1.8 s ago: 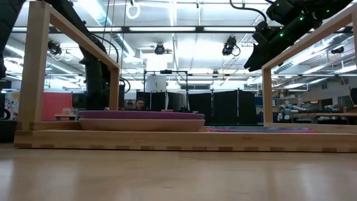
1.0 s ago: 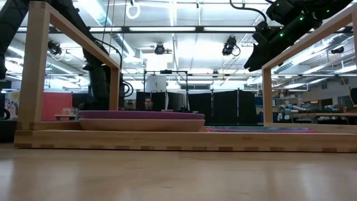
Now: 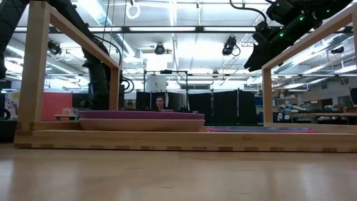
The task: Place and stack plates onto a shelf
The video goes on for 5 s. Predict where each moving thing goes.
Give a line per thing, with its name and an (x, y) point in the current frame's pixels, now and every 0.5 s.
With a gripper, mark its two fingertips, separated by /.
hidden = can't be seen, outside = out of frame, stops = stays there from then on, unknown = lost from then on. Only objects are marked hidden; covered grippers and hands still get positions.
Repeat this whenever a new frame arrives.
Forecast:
translucent green plate: hidden hidden hidden hidden hidden hidden (156, 97) (179, 80) (184, 80) stops
robot's left gripper: (103, 122)/(107, 121) (97, 123)/(102, 122) (94, 127)/(98, 126) (93, 129)/(96, 129) (95, 129)/(95, 129) (113, 113)/(113, 113) (144, 88)/(144, 88) (165, 76)/(165, 76) (169, 74)/(169, 74) stops
robot's right gripper: (244, 67)/(249, 70) (244, 67)/(249, 70) (244, 67)/(249, 70) (244, 67)/(249, 70) (244, 67)/(249, 70) (244, 66)/(249, 70) (232, 68)/(238, 73) (214, 63)/(218, 71) (203, 71)/(208, 78) (203, 72)/(207, 77) (205, 75)/(206, 76)

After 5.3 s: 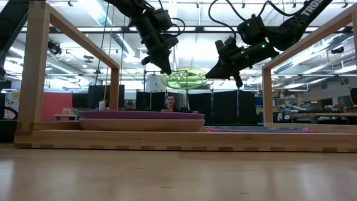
translucent green plate: (185, 78) (190, 78) (196, 79) (202, 79) (210, 44) (215, 26) (217, 19) (221, 36) (233, 70) (254, 98) (259, 98)
robot's left gripper: (170, 74)/(170, 74) (170, 74)/(172, 73) (168, 75)/(173, 72) (161, 78)/(166, 75) (161, 56)/(163, 51) (153, 27)/(152, 20) (150, 45)/(148, 37) stops
robot's right gripper: (206, 76)/(206, 76) (206, 75)/(206, 76) (210, 78)/(211, 78) (220, 80)/(220, 80) (222, 52)/(222, 52) (237, 27)/(237, 27) (234, 19)/(234, 19) (225, 41)/(225, 41) (226, 67)/(226, 67) (239, 88)/(239, 88) (242, 90)/(242, 90)

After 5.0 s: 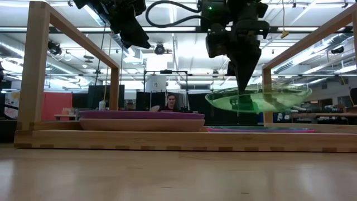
translucent green plate: (259, 98) (257, 100) (258, 112) (259, 124) (260, 129) stops
robot's left gripper: (150, 47)/(148, 39) (150, 47)/(148, 39) (150, 47)/(148, 39) (150, 46)/(149, 39) (150, 46)/(149, 39) (148, 41)/(146, 32) (113, 6)/outside outside outside outside outside
robot's right gripper: (242, 90)/(242, 90) (239, 89)/(239, 89) (240, 104)/(240, 104) (238, 105)/(238, 106) (239, 104)/(236, 107) (239, 105)/(234, 108) (239, 104)/(234, 108) (238, 104)/(234, 108) (235, 104)/(231, 108) stops

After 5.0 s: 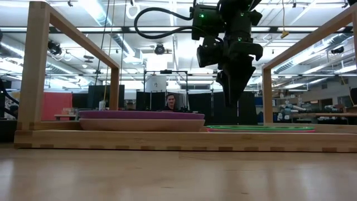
dark green plate: hidden hidden hidden hidden hidden hidden hidden hidden (152, 21) (161, 50) (149, 81)
robot's left gripper: outside outside outside outside outside outside outside (150, 12)/(150, 11) (161, 39)/(161, 38) (162, 69)/(162, 69) (155, 92)/(155, 91)
robot's right gripper: (233, 104)/(229, 107) (233, 104)/(229, 107) (233, 104)/(229, 107) (233, 104)/(229, 107) (233, 104)/(229, 107) (233, 103)/(229, 107) (230, 69)/(226, 77) (241, 15)/(237, 25) outside/(250, 4) outside/(246, 10) outside/(246, 11)

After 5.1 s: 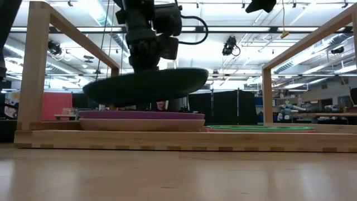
dark green plate: (146, 87) (143, 108) (143, 109) (142, 112) stops
robot's left gripper: (152, 94)/(152, 94) (150, 101)/(149, 100) (150, 101)/(149, 100) (151, 102)/(150, 98) (151, 103)/(150, 98) (152, 102)/(152, 97) (152, 102)/(152, 97) (152, 102)/(152, 97) (152, 102)/(152, 97) (155, 102)/(155, 97) (156, 102)/(155, 97)
robot's right gripper: (251, 0)/(246, 12) (251, 0)/(247, 12) (251, 0)/(247, 12) (251, 0)/(247, 12) outside/(263, 14) outside/(283, 9) outside outside/(332, 7) outside outside outside

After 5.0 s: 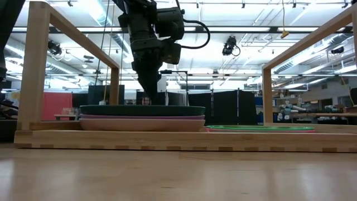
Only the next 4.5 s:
translucent pink plate: hidden hidden hidden hidden hidden hidden hidden (345, 29) (349, 14) (352, 2)
robot's left gripper: (156, 102)/(155, 97) (156, 102)/(156, 97) (156, 102)/(156, 97) (160, 101)/(161, 96) (185, 79)/(186, 70) (212, 39)/(217, 14) (217, 27)/outside (218, 17)/outside outside outside

